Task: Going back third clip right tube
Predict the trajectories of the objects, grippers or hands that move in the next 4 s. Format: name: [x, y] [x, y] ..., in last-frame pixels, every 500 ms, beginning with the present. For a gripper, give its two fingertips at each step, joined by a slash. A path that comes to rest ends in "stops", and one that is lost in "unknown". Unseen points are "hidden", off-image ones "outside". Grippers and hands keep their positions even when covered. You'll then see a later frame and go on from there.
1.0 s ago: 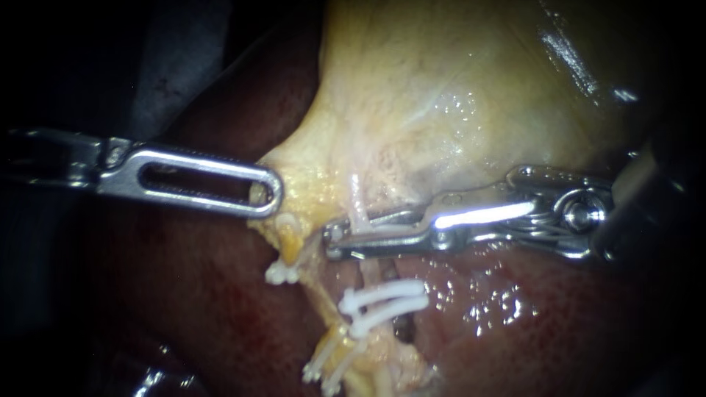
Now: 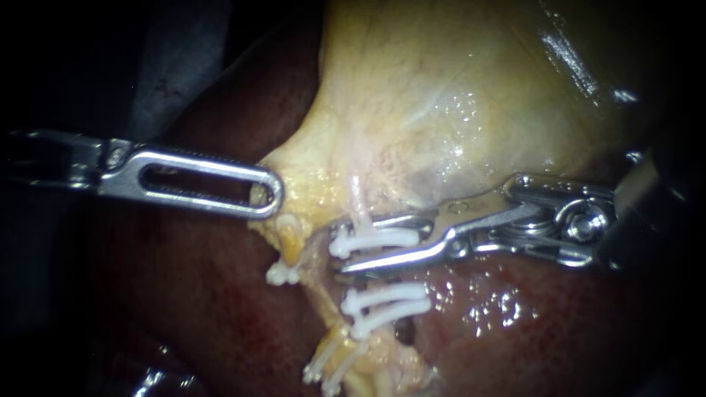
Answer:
white surgical clip: [374, 239] [372, 240] [370, 240] [371, 238] [372, 236] [375, 241] [379, 243] [400, 244] [422, 249]
yellowish gallbladder: [458, 105] [458, 105] [458, 105] [458, 105] [458, 105] [460, 107] [463, 109] [472, 112] [481, 115]
left gripper: [282, 195]/[278, 202] [282, 195]/[278, 202] [282, 195]/[278, 202] [281, 195]/[277, 202] [281, 195]/[277, 202] [283, 197]/[279, 204] [289, 200]/[284, 207] [322, 210]/[313, 225] [372, 239]/[359, 262]
right gripper: [332, 226]/[339, 270] [336, 222]/[348, 277] [340, 219]/[357, 284] [333, 221]/[345, 289] [363, 207]/[376, 271] [426, 173]/[441, 245] [449, 163]/[467, 239] [455, 166]/[473, 245] [456, 169]/[474, 249]

